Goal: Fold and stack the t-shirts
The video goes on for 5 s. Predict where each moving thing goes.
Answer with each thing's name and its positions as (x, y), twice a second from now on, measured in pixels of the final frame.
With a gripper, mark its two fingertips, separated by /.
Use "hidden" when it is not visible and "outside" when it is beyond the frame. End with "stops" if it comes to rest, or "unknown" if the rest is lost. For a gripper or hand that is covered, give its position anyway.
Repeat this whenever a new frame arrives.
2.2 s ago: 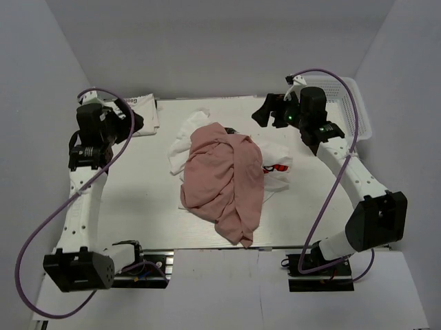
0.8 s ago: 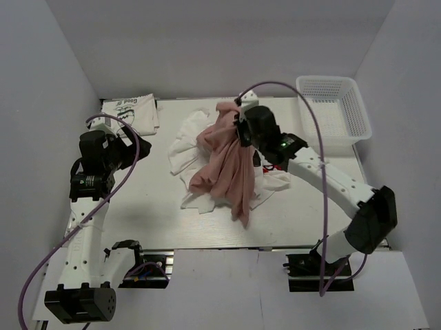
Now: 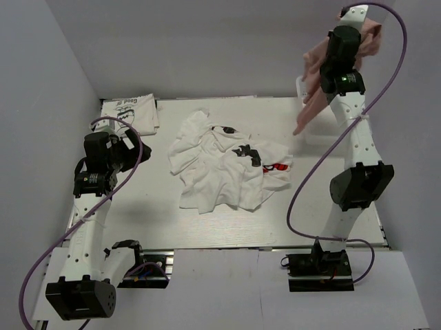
pink t-shirt: (334, 65) (341, 90) (332, 109) stops
white t-shirt with black print: (216, 165) (216, 165) (216, 165) (215, 161) (241, 118) (319, 56) (354, 62) (331, 108) stops
robot's left gripper: (129, 158)/(149, 149) (134, 161)/(154, 151) (142, 173)/(160, 162) (145, 177)/(163, 167) (144, 177)/(162, 166) (142, 178)/(160, 168) (141, 181)/(159, 169) (150, 182)/(168, 171) (179, 174)/(198, 168) (194, 172)/(194, 172) (189, 161)/(189, 161)
robot's right gripper: (344, 46)/(347, 47) (317, 95)/(338, 95) (251, 131)/(271, 125) (235, 176)/(242, 173) (255, 90)/(255, 90) outside (372, 20)/(372, 20) (321, 97)/(343, 103) (259, 122)/(279, 120) (237, 132)/(253, 131) (249, 129)/(249, 129)

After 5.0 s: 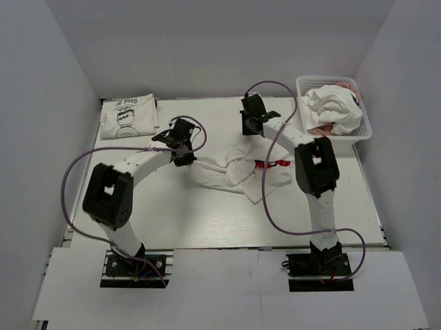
white t-shirt with red print: (248, 167) (227, 117) (226, 165) (231, 195) (232, 197) (232, 189) (232, 180) (235, 170) (234, 168) (233, 168) (226, 168)
robot's left gripper: (190, 163)/(190, 163) (151, 120)/(151, 120) (105, 117)/(105, 117) (151, 129)/(154, 127) (142, 150)/(163, 140) (170, 158)/(190, 153) (164, 185)/(184, 179) (199, 205)/(221, 202) (201, 163)/(223, 160) (180, 162)/(199, 157) (126, 177)/(142, 165)
robot's right gripper: (248, 131)/(248, 131) (313, 70)/(313, 70) (350, 89)/(350, 89) (264, 92)/(264, 92) (246, 134)/(266, 132) (268, 196)/(288, 200) (260, 161)/(279, 164) (245, 121)/(265, 121) (261, 182)/(280, 183) (262, 187)/(282, 190) (262, 185)/(281, 189)

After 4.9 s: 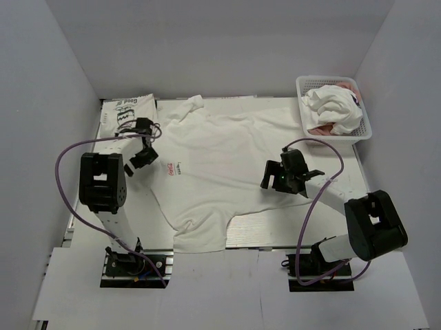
white t-shirt with red print: (226, 168) (226, 168) (226, 169) (226, 181) stops
robot's left gripper: (131, 176)/(148, 164) (146, 160)/(163, 147) (176, 176)/(194, 167) (163, 200)/(182, 190) (177, 161)/(196, 152) (180, 164)/(199, 157) (180, 156)/(199, 150) (181, 129)/(199, 123) (177, 118)/(194, 111) (158, 97)/(171, 85) (168, 107)/(187, 98)
robot's right gripper: (262, 185)/(281, 189) (265, 182)/(284, 184) (266, 182)/(286, 185) (267, 207)/(286, 212) (258, 147)/(278, 153) (253, 130)/(271, 135) (258, 126)/(277, 129) (252, 175)/(271, 176) (249, 177)/(267, 178) (249, 176)/(267, 177) (255, 164)/(275, 166)

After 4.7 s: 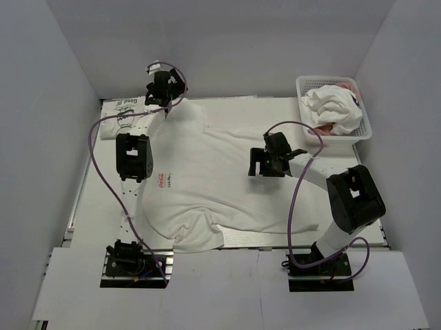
white t-shirt with red print: (223, 179) (223, 179) (223, 173) (221, 155) (220, 151) (220, 151) (220, 152) (221, 154) (223, 160) (227, 154) (229, 145)
robot's left gripper: (167, 94)/(183, 84) (166, 150)/(186, 142) (170, 165)/(189, 159) (179, 126)/(197, 122) (162, 159)/(183, 151) (163, 224)/(181, 212) (176, 219)/(176, 219) (176, 225)/(176, 225) (176, 237)/(176, 237) (190, 193)/(190, 193) (188, 130)/(188, 130)
robot's right gripper: (249, 173)/(268, 174) (267, 175)/(288, 178) (274, 174)/(294, 178) (269, 148)/(288, 150) (276, 158)/(295, 162) (283, 180)/(302, 189) (288, 188)/(305, 197) (294, 188)/(299, 190) (301, 202)/(301, 202) (299, 189)/(299, 189) (297, 159)/(297, 159)

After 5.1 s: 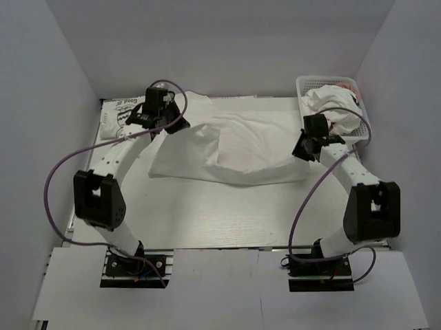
white t-shirt with red print: (229, 143) (228, 141) (228, 140) (228, 138) (227, 151) (227, 177) (227, 188) stops
robot's left gripper: (188, 125)/(188, 125) (177, 114)/(195, 109) (177, 144)/(195, 138) (174, 154)/(192, 148) (167, 174)/(186, 166) (164, 212)/(182, 202) (160, 177)/(178, 166) (164, 137)/(183, 129) (173, 132)/(184, 129) (178, 130)/(178, 130) (179, 130)/(179, 130)
robot's right gripper: (297, 155)/(297, 155) (281, 141)/(300, 148) (264, 154)/(283, 159) (258, 141)/(276, 146) (277, 168)/(295, 174) (280, 203)/(298, 211) (264, 199)/(281, 205) (264, 170)/(283, 176) (281, 154)/(301, 161) (277, 136)/(296, 143) (278, 140)/(295, 146)

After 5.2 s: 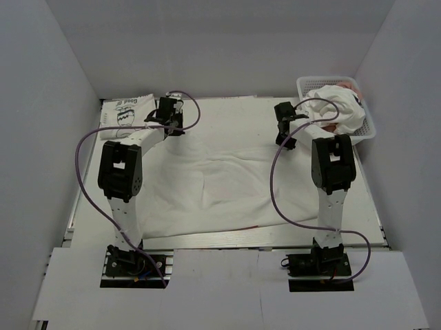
white t-shirt with red print: (227, 188) (228, 192) (231, 200) (231, 202) (231, 202) (231, 202) (231, 203) (231, 202) (235, 195) (245, 173) (247, 172)
robot's left gripper: (180, 131)/(180, 131) (177, 145)/(177, 145) (178, 179)/(178, 179) (169, 221)/(187, 212) (171, 201)/(189, 191) (207, 220)/(224, 216) (205, 206)/(225, 205) (171, 208)/(192, 200) (180, 180)/(199, 172) (227, 119)/(237, 109) (230, 110)/(241, 102)
robot's right gripper: (284, 146)/(289, 148) (289, 149)/(289, 149) (297, 165)/(297, 165) (297, 182)/(316, 190) (274, 170)/(295, 175) (274, 172)/(293, 179) (279, 185)/(298, 194) (276, 177)/(295, 184) (267, 191)/(285, 197) (245, 237)/(261, 235) (238, 229)/(255, 223)

